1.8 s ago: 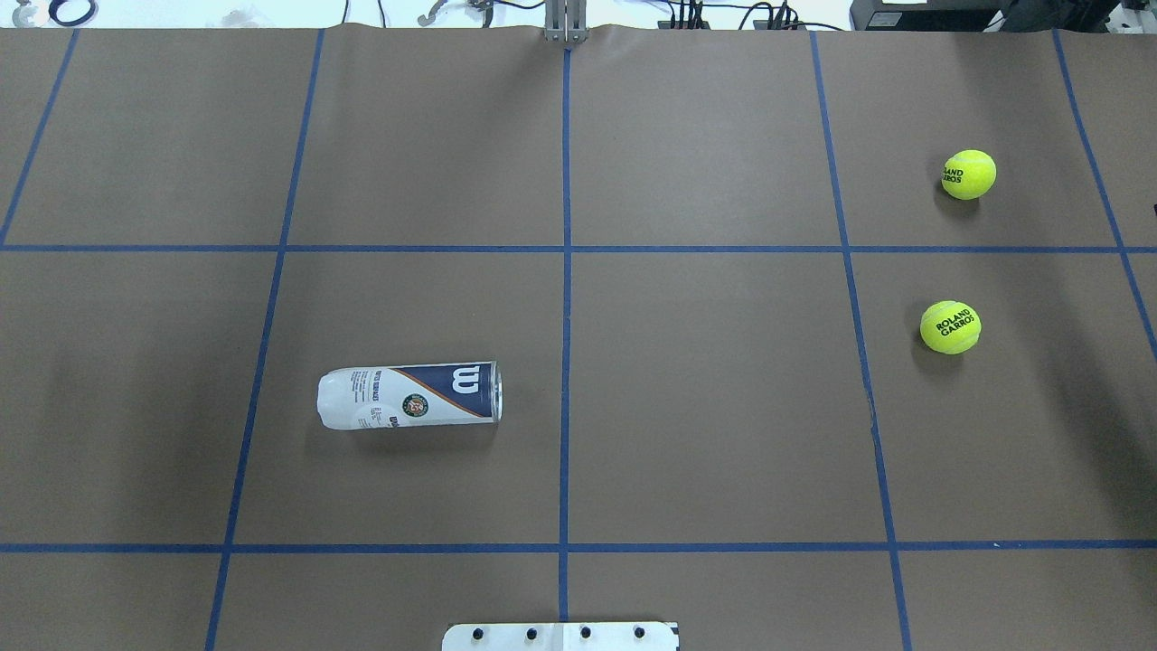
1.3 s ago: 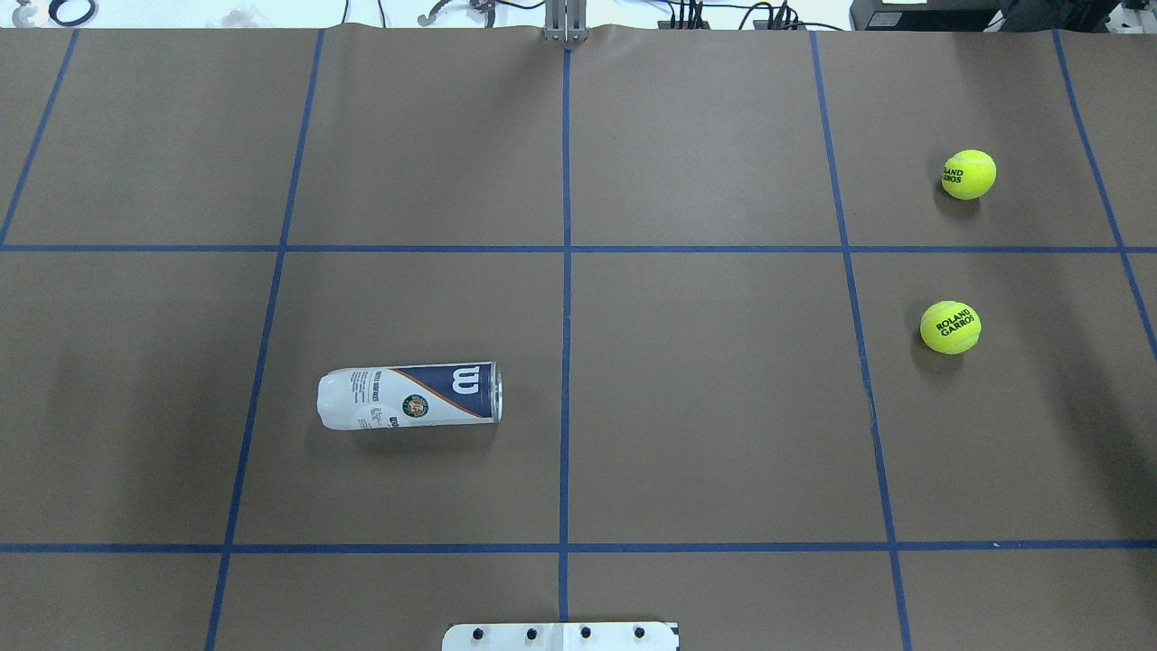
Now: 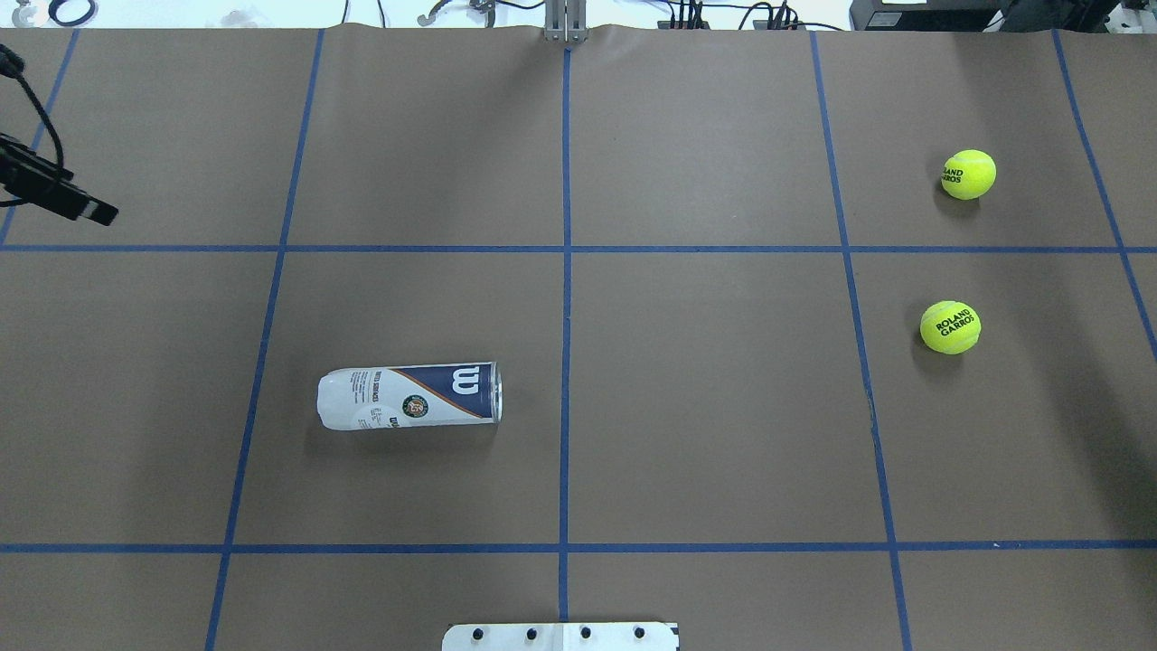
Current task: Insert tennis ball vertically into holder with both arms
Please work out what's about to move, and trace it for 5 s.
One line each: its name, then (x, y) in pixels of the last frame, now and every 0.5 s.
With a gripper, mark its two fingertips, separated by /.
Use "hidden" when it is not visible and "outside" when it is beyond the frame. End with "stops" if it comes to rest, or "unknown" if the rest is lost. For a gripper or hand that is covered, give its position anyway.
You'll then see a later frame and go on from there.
Wilson tennis ball can: (410, 396) (410, 396) (410, 396) (410, 396) (410, 396) (410, 396) (410, 396) (410, 396) (412, 391) (429, 374) (461, 344)
robot's left gripper: (70, 187)/(112, 221) (304, 222)/(334, 264) (439, 272)/(457, 338) (495, 305)/(502, 377) (494, 331)/(491, 403) (496, 348)/(491, 419) (490, 352)/(486, 421) (487, 355)/(482, 422) (490, 355)/(486, 421) (490, 358)/(486, 415) (531, 307)/(531, 364)

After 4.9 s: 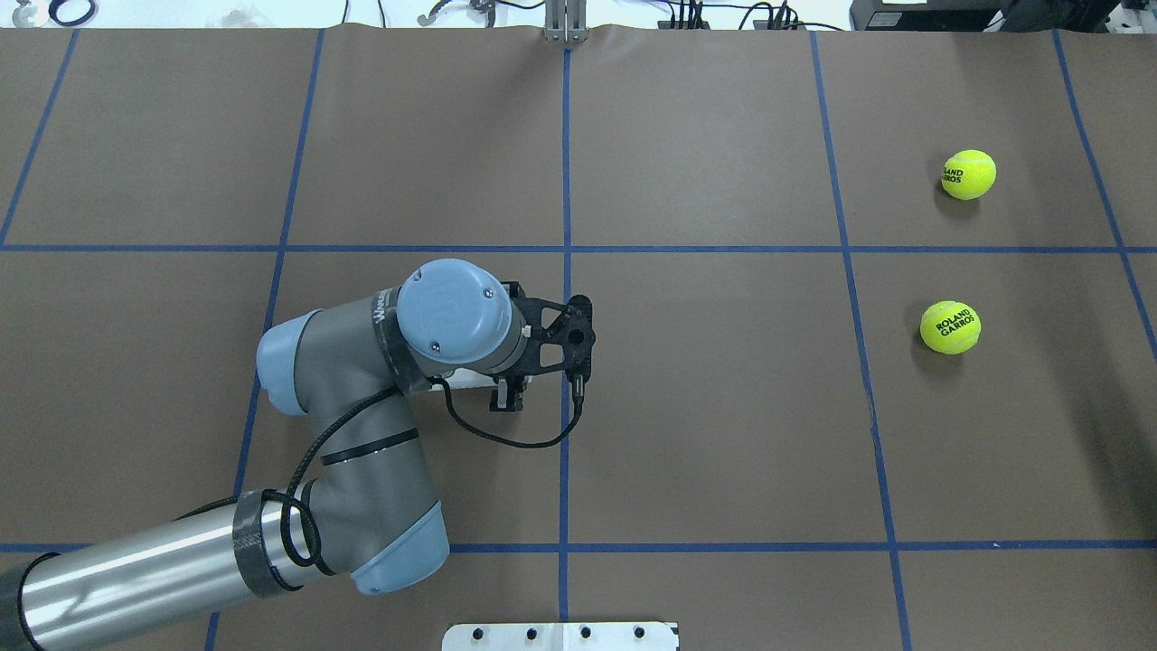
Wilson tennis ball can: (443, 360) (514, 296) (584, 233) (589, 220) (585, 225) (586, 231) (585, 236) (582, 247) (585, 268) (583, 287) (581, 300)
yellow tennis ball: (949, 327) (949, 327) (949, 327) (949, 327) (949, 327) (949, 327) (947, 327) (939, 322) (854, 243) (794, 198) (748, 175)
robot's left gripper: (515, 332)/(513, 388) (591, 224)/(609, 286) (602, 142)/(649, 194) (566, 143)/(616, 186) (564, 154)/(614, 196) (565, 157)/(616, 199) (565, 158)/(616, 200) (564, 174)/(612, 216) (569, 197)/(617, 241) (567, 223)/(613, 268) (566, 237)/(613, 284)
robot's right gripper: outside outside outside (1088, 261)/(1148, 258) (971, 295)/(1034, 290) (919, 314)/(980, 309) (915, 331)/(972, 325) (910, 328)/(953, 324) (829, 250)/(875, 250) (755, 195)/(805, 203) (714, 171)/(766, 182)

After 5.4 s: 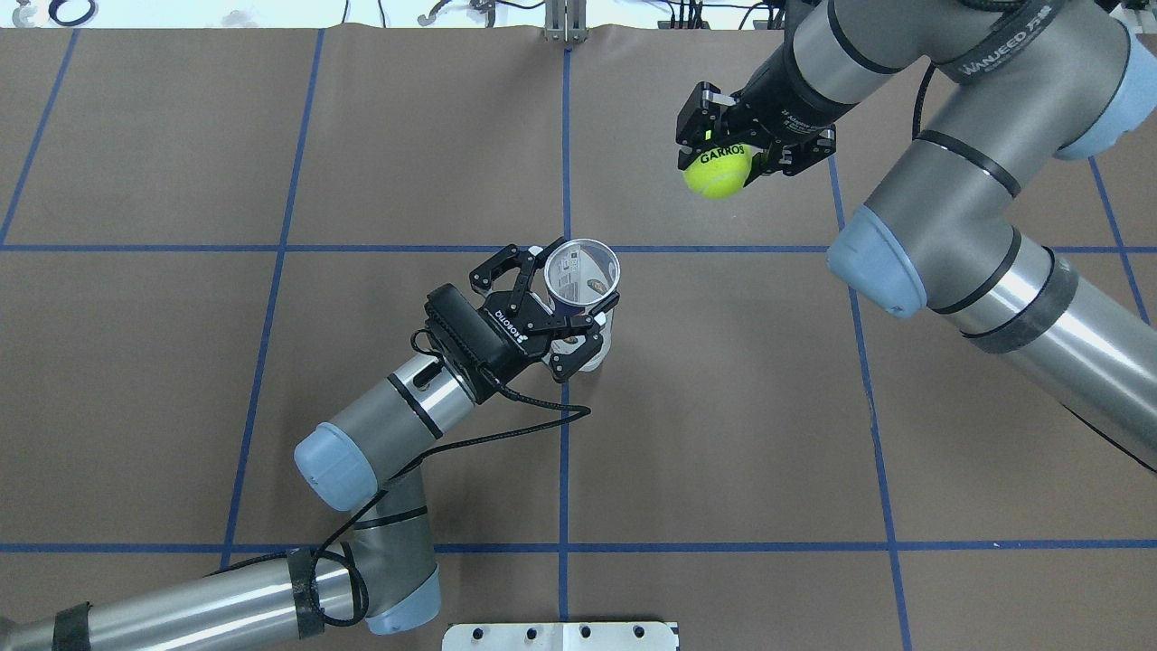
yellow tennis ball: (718, 168) (697, 175) (676, 188) (657, 205) (633, 223) (605, 245) (591, 258) (584, 269) (579, 280) (574, 291) (571, 300)
robot's right gripper: (684, 165)/(737, 180) (663, 170)/(717, 186) (640, 183)/(695, 200) (622, 202)/(678, 218) (592, 219)/(649, 235) (564, 246)/(621, 260) (555, 255)/(612, 268) (550, 262)/(608, 274) (541, 258)/(620, 275) (549, 255)/(629, 273) (627, 214)/(703, 235)

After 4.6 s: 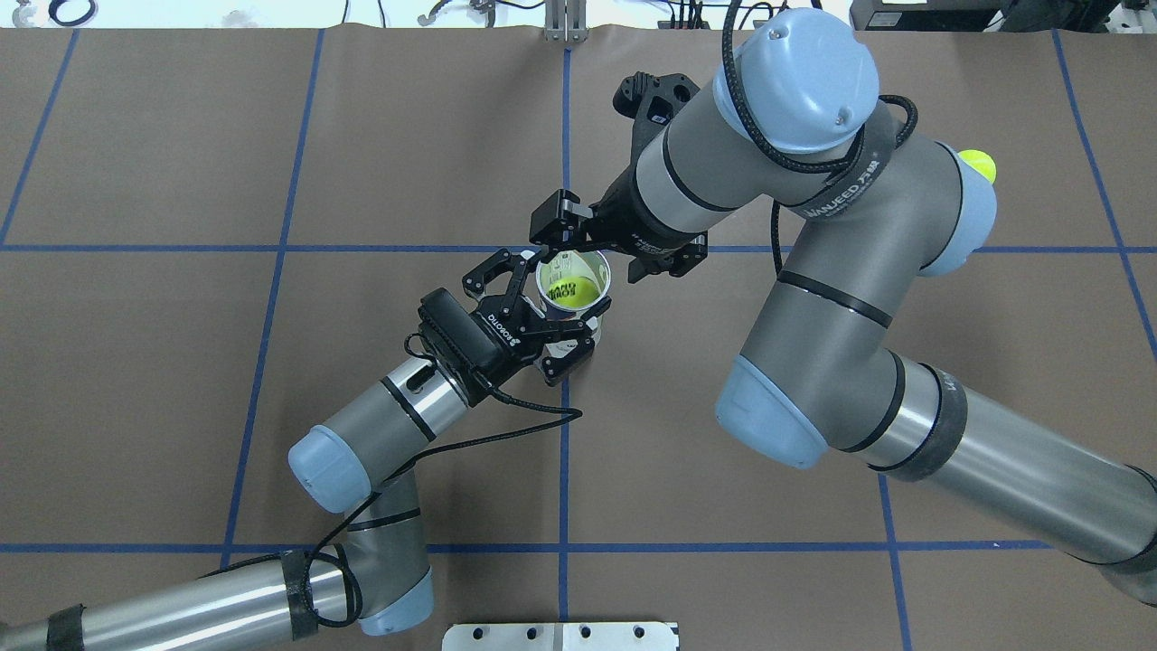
yellow tennis ball: (573, 293) (570, 302) (568, 311) (564, 319) stops
yellow tennis ball: (969, 174) (969, 174) (969, 174) (969, 174) (969, 174) (969, 174) (968, 162) (967, 145) (937, 133) (801, 185) (677, 256)
robot's right gripper: (555, 251)/(634, 270) (663, 200)/(736, 221) (860, 136)/(929, 142) (953, 144)/(1019, 143) (957, 161)/(1020, 159) (943, 177)/(1004, 174) (939, 188)/(992, 184) (940, 170)/(981, 166) (901, 134)/(945, 134) (763, 195)/(814, 203) (635, 264)/(692, 275)

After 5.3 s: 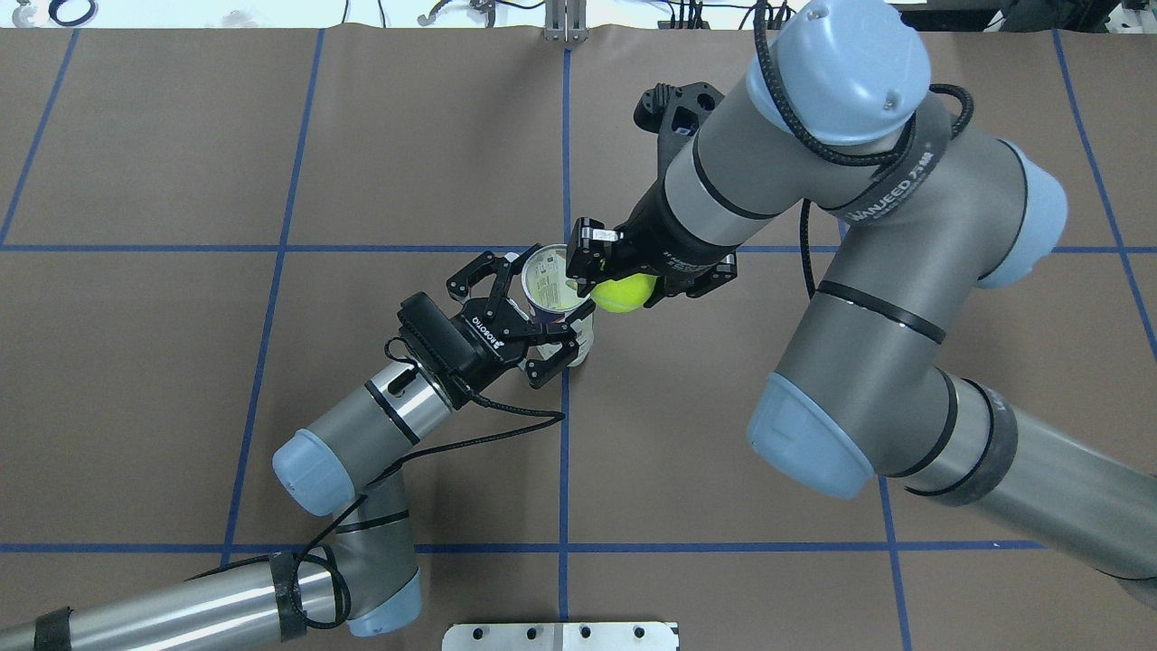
yellow tennis ball: (622, 282) (580, 277) (571, 273) (567, 272) (559, 285) (561, 304) stops
robot's left gripper: (542, 251)/(591, 300) (541, 251)/(590, 300) (540, 251)/(589, 300) (540, 251)/(589, 300) (541, 251)/(590, 301) (541, 251)/(590, 301) (516, 247)/(570, 302) (397, 250)/(453, 310) (238, 220)/(306, 262) (185, 201)/(261, 235) (160, 155)/(244, 185)
robot's right gripper: (586, 289)/(645, 297) (539, 288)/(598, 295) (534, 283)/(592, 291) (533, 278)/(591, 285) (524, 271)/(604, 280) (525, 271)/(608, 281) (568, 247)/(650, 259) (672, 217)/(750, 228) (817, 181)/(892, 186) (899, 159)/(975, 158) (908, 156)/(984, 152)

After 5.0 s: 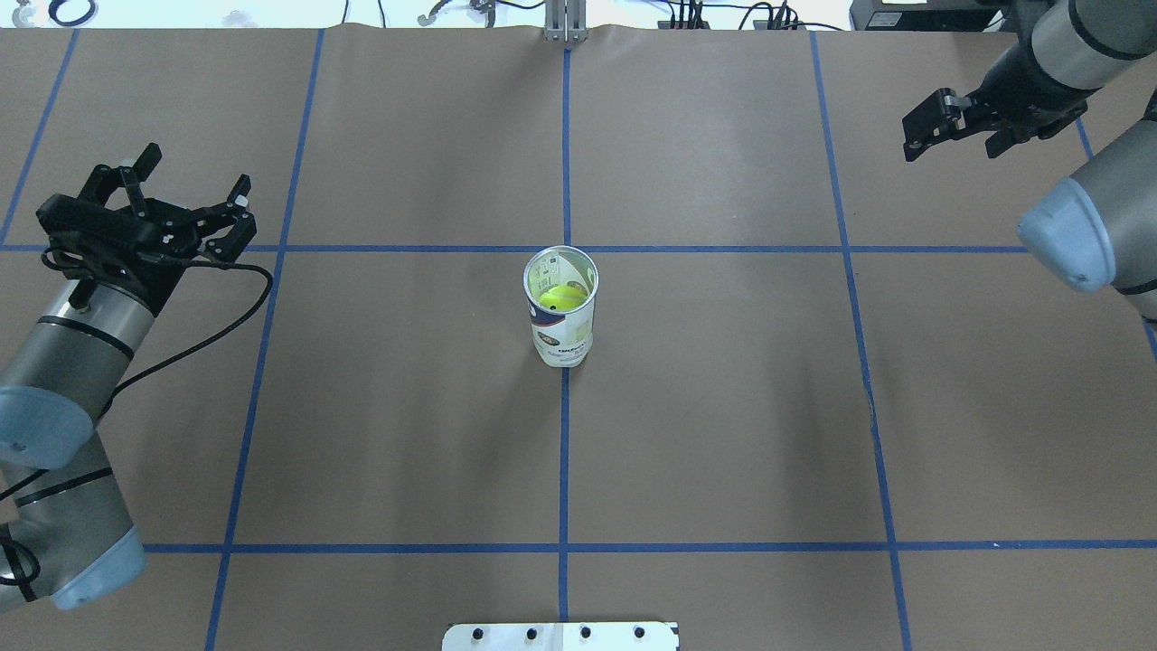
robot's left gripper: (159, 154)/(243, 183) (136, 112)/(221, 137) (65, 102)/(145, 114) outside/(7, 90) outside outside outside outside outside outside outside
robot's right gripper: (908, 156)/(984, 152) (911, 157)/(987, 151) (919, 155)/(995, 150) (1012, 159)/(1087, 152) (1123, 172)/outside outside outside outside outside stops

